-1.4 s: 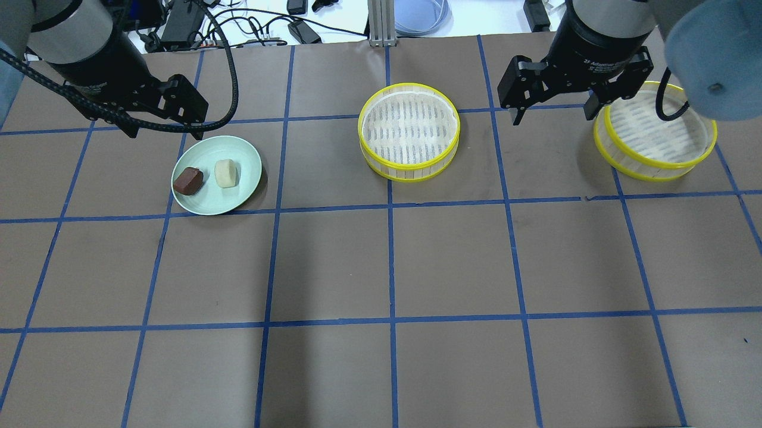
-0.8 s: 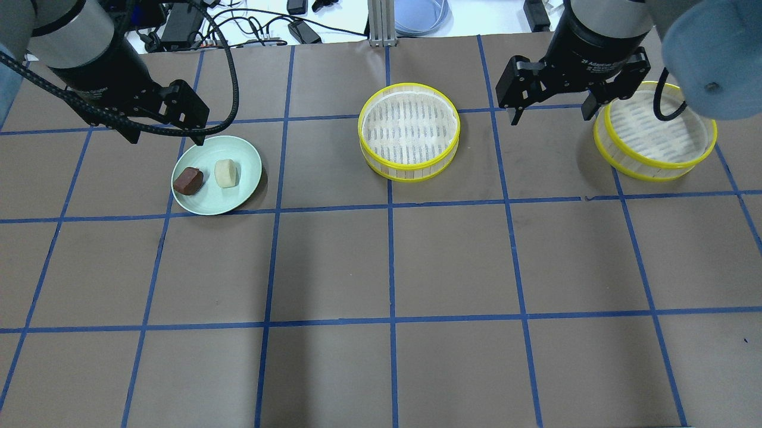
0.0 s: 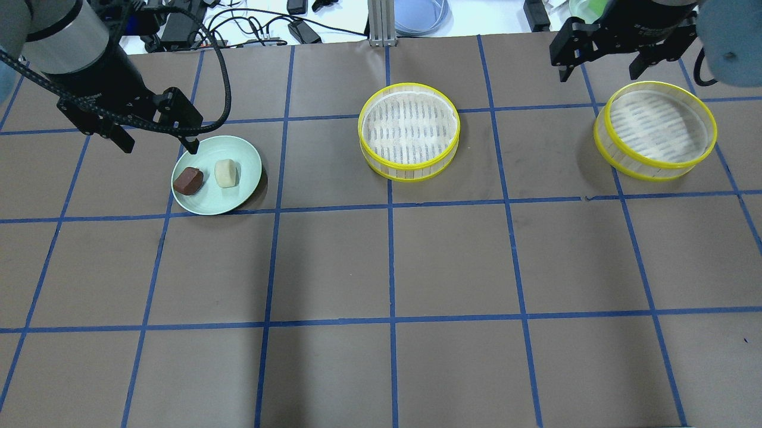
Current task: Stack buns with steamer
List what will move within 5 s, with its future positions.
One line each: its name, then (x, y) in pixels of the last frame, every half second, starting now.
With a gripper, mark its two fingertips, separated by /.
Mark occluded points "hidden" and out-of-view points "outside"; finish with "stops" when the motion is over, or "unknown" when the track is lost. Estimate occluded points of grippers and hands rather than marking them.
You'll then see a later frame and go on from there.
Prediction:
white bun: (225, 174) (225, 174) (225, 174) (225, 174) (228, 174) (228, 162) (247, 142) (302, 127) (356, 112) (373, 119) (381, 126)
yellow-rimmed steamer basket: (655, 131) (655, 131) (655, 131) (655, 131) (655, 131) (654, 131) (654, 129) (658, 126) (661, 122) (642, 117) (609, 112)
robot's left gripper: (136, 151)/(195, 151) (154, 159)/(206, 157) (180, 163)/(225, 160) (199, 168)/(239, 164) (215, 171)/(250, 166) (225, 170)/(240, 169) (239, 125)/(244, 124) (311, 94)/(314, 91) (364, 103)/(367, 101) (372, 119)/(377, 115) (363, 126)/(385, 107)
robot's right gripper: (566, 77)/(629, 76) (660, 74)/(718, 72) (699, 88)/(747, 87) (703, 121)/(746, 116) (694, 128)/(730, 123) (697, 129)/(715, 127) (703, 129)/(708, 128) (712, 122)/(716, 122) (716, 120)/(720, 120) (712, 116)/(717, 116) (677, 113)/(681, 113)

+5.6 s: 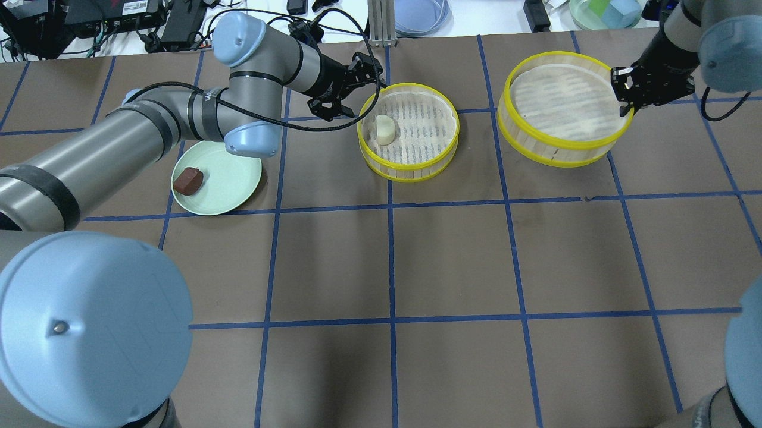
brown bun: (188, 181) (188, 181) (188, 181) (188, 181) (188, 181) (188, 181) (188, 179) (182, 160) (201, 138) (213, 124) (214, 122)
yellow-rimmed steamer basket: (566, 108) (490, 107) (456, 107) (427, 107) (415, 105) (416, 109) (413, 105) (412, 110) (408, 111) stops
robot's left gripper: (351, 112)/(381, 85) (257, 103)/(293, 87) (177, 136)/(216, 135) (158, 172)/(194, 180) (168, 169)/(198, 178) (180, 175)/(204, 183) (192, 176)/(201, 179) (187, 157)/(193, 158) (200, 131)/(206, 130) (214, 117)/(219, 116) (215, 117)/(220, 115)
robot's right gripper: (621, 113)/(625, 114) (549, 117)/(553, 118) (490, 109)/(495, 110) (479, 113)/(483, 114) (462, 112)/(466, 113) (468, 115)/(472, 115) (465, 108)/(469, 108) (463, 112)/(467, 113) (457, 115)/(461, 116) (456, 115)/(460, 115) (449, 109)/(463, 111)

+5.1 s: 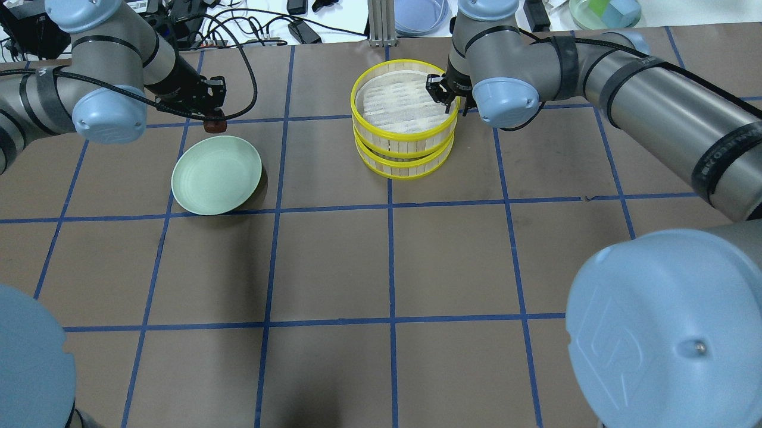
brown bun: (214, 122) (215, 125) (215, 125) (220, 122) (252, 101) (310, 83) (350, 83) (377, 91) (379, 86) (391, 75) (391, 75)
robot's left gripper: (215, 117)/(220, 115) (215, 118)/(221, 117) (216, 119)/(221, 117) (220, 117)/(225, 115) (247, 98)/(252, 95) (308, 70)/(311, 65) (357, 81)/(360, 76) (372, 93)/(377, 84) (360, 99)/(383, 61) (349, 89)/(378, 52) (279, 93)/(320, 74)
robot's right gripper: (448, 109)/(464, 112) (447, 108)/(466, 111) (448, 96)/(473, 100) (463, 87)/(515, 91) (493, 93)/(559, 95) (503, 99)/(572, 102) (502, 88)/(571, 90) (505, 85)/(575, 85) (515, 85)/(585, 83) stops

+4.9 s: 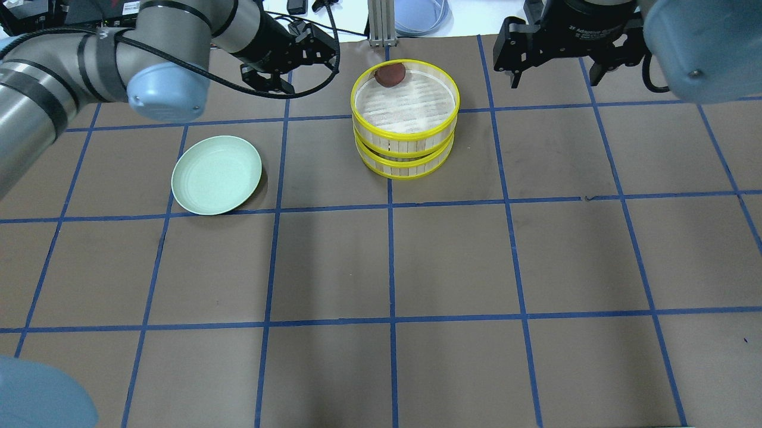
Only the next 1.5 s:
robot's left gripper: (296, 93)/(335, 71) (190, 104)/(240, 98) (135, 126)/(196, 124) (129, 134)/(191, 131)

